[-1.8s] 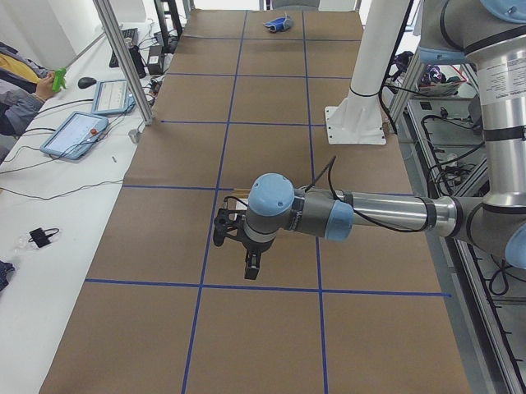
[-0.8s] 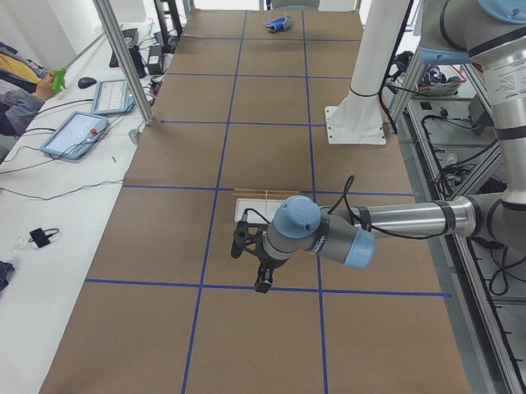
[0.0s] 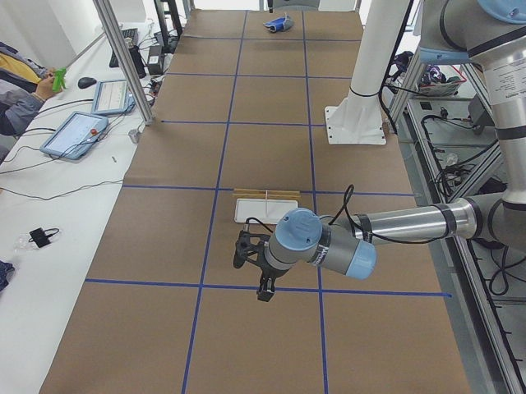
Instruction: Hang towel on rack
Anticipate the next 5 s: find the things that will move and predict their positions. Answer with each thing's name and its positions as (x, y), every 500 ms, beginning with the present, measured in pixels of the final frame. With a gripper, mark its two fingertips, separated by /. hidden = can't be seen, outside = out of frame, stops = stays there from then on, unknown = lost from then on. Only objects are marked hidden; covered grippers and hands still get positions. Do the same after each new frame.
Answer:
blue and grey towel: (279, 25) (279, 25) (279, 25) (278, 25) (277, 26) (275, 27) (259, 42) (242, 57) (235, 70) (233, 82) (233, 89)
robot's left gripper: (260, 292)/(265, 262) (259, 294)/(265, 263) (259, 292)/(263, 261) (259, 291)/(263, 260) (258, 291)/(263, 260) (256, 282)/(259, 251) (232, 232)/(231, 203) (215, 181)/(209, 154) (213, 168)/(205, 143) (219, 142)/(206, 119) (233, 122)/(221, 102)
robot's right gripper: (272, 14)/(273, 6) (275, 20)/(275, 13) (275, 30)/(273, 24) (278, 33)/(277, 29) (278, 32)/(278, 32) (269, 25)/(269, 25) (250, 20)/(250, 20) (236, 39)/(236, 39) (235, 60)/(236, 59) (230, 69)/(230, 69) (224, 72)/(225, 72)

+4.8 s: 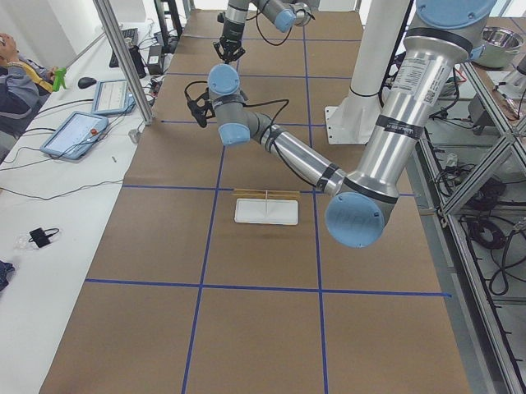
blue and grey towel: (233, 89) (233, 91) (233, 92) (234, 92) (235, 92) (235, 92) (237, 91) (245, 112) (253, 133) (253, 137) (253, 142)
robot's left gripper: (226, 128)/(213, 107) (240, 120)/(229, 101) (244, 114)/(232, 96) (243, 112)/(233, 96) (243, 111)/(233, 96) (239, 104)/(237, 102) (239, 103)/(239, 103) (241, 102)/(241, 102) (243, 100)/(243, 99) (238, 97)/(238, 97) (249, 129)/(249, 129)
robot's right gripper: (225, 71)/(226, 71) (225, 73)/(226, 73) (227, 74)/(228, 74) (229, 72)/(230, 72) (231, 71)/(232, 71) (231, 71)/(232, 71) (233, 70)/(234, 70) (233, 65)/(235, 65) (223, 55)/(239, 57) (221, 49)/(239, 51) (224, 47)/(240, 47)

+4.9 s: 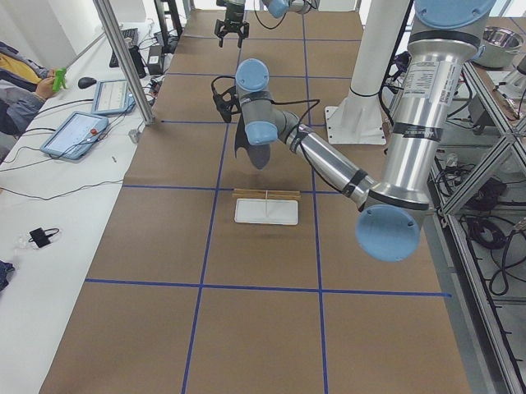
blue and grey towel: (253, 140) (254, 161) (255, 183) (256, 199) stops
robot's left gripper: (249, 123)/(249, 123) (252, 174)/(252, 174) (259, 217)/(259, 217) (260, 229)/(260, 227) (257, 239)/(251, 220) (235, 258)/(235, 230) (229, 285)/(235, 257) (222, 292)/(230, 263) (231, 288)/(237, 258) (238, 293)/(247, 263) (246, 297)/(253, 267)
robot's right gripper: (223, 48)/(239, 47) (225, 47)/(241, 45) (224, 44)/(239, 42) (224, 43)/(238, 41) (224, 42)/(238, 39) (229, 35)/(238, 29) (241, 18)/(244, 12) (258, 14)/(257, 7) (266, 12)/(264, 6) stops

